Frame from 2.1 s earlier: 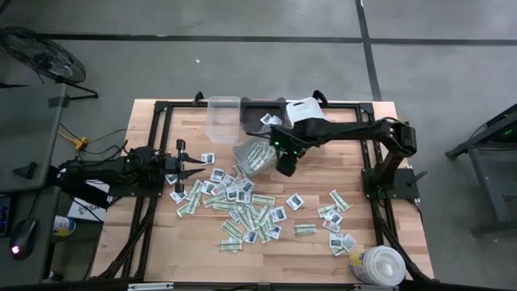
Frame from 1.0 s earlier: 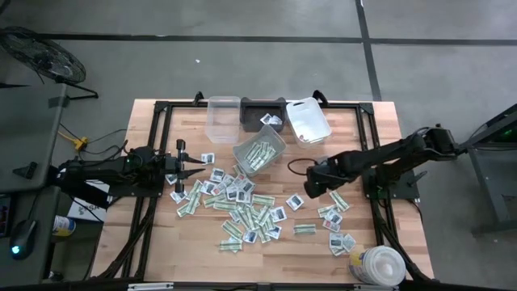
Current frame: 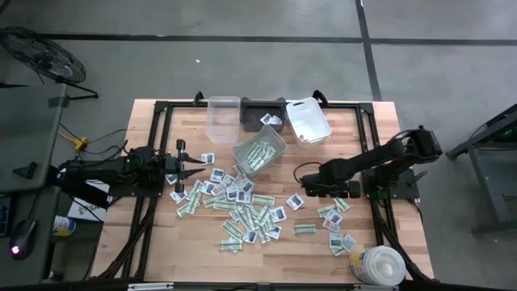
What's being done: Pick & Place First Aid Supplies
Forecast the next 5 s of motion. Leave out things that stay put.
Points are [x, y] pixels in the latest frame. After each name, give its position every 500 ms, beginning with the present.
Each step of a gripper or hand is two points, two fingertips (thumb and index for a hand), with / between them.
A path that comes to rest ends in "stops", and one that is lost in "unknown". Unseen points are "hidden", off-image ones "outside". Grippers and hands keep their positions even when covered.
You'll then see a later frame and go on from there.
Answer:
green wrapped bandage: [339, 200] [339, 200] [338, 200] [339, 200] [335, 200] hidden hidden hidden hidden hidden [251, 159]
robot's right gripper: [327, 196]/[337, 196] [327, 196]/[337, 197] [327, 197]/[336, 198] [328, 196]/[334, 196] [329, 196]/[331, 196] [329, 193]/[329, 193] [321, 187]/[321, 187] [309, 178]/[309, 178] [294, 167]/[294, 167] [269, 161]/[269, 161] [259, 155]/[259, 155]

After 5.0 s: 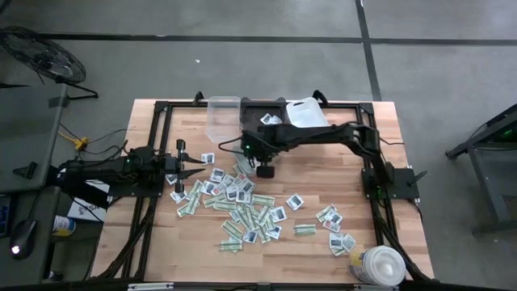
square alcohol wipe packet: [295, 202] [295, 202] [295, 202] [295, 202] [295, 202] [295, 202] [295, 202] [294, 202] [292, 201] [292, 198] [306, 188]
robot's right gripper: [259, 155]/[259, 155] [260, 156]/[260, 156] [260, 158]/[261, 152] [272, 162]/[275, 155] [282, 179]/[283, 171] [297, 194]/[295, 187] [297, 199]/[295, 192] [294, 200]/[293, 194] [294, 198]/[294, 197] [293, 195]/[293, 195] [310, 183]/[310, 183]

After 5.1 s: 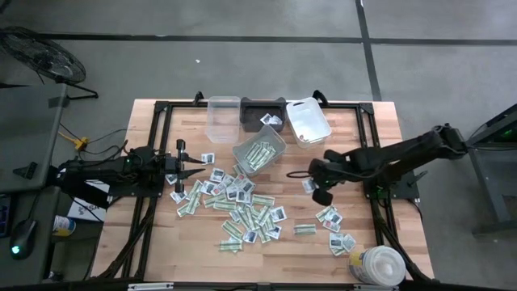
square alcohol wipe packet: [309, 185] [313, 180] [312, 172] [311, 166] [310, 157] [305, 151] [282, 125] [269, 113] hidden hidden [276, 116]
human hand: outside outside outside outside outside outside [296, 289]/[306, 289] [286, 280]/[299, 280] [288, 284]/[300, 284] [290, 288]/[302, 287] outside
robot's right gripper: [313, 181]/[313, 181] [317, 177]/[317, 177] [316, 169]/[316, 169] [314, 162]/[314, 162] [314, 153]/[314, 153] [308, 150]/[308, 150] [286, 123]/[286, 123] [274, 112]/[274, 112] [275, 112]/[277, 111] [273, 114]/[278, 111] [294, 149]/[298, 143]

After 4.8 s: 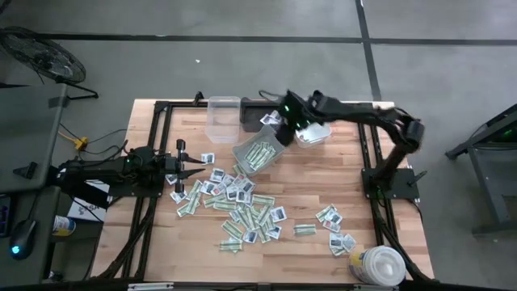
robot's right gripper: [283, 132]/[287, 126] [306, 171]/[310, 166] [321, 205]/[327, 200] [334, 226]/[342, 222] [335, 228]/[344, 224] [331, 231]/[339, 228] [333, 229]/[337, 228] [333, 228]/[333, 228] [317, 222]/[317, 222] [299, 190]/[299, 190] [305, 146]/[305, 146]

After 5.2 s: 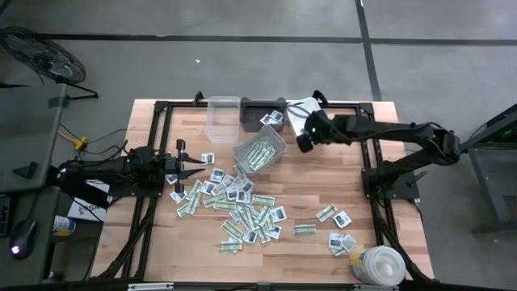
robot's right gripper: [311, 134]/[311, 134] [313, 127]/[314, 127] [313, 130]/[314, 130] [310, 134]/[315, 134] [317, 156]/[322, 155] [330, 178]/[335, 175] [336, 193]/[341, 191] [335, 204]/[340, 201] [332, 207]/[336, 203] stops

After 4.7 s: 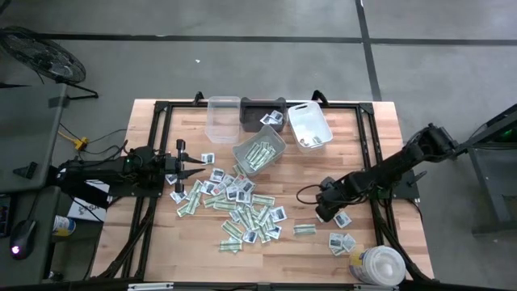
green wrapped bandage: [326, 213] [330, 211] hidden hidden hidden hidden hidden hidden [265, 154] stops
robot's right gripper: [329, 209]/[333, 206] [331, 205]/[332, 205] [316, 196]/[316, 196] [296, 178]/[296, 178] [282, 153]/[282, 153] [267, 143]/[267, 143] [261, 148]/[261, 148] [260, 148]/[264, 144] [275, 149]/[281, 142] [292, 169]/[299, 162] [305, 195]/[311, 188]

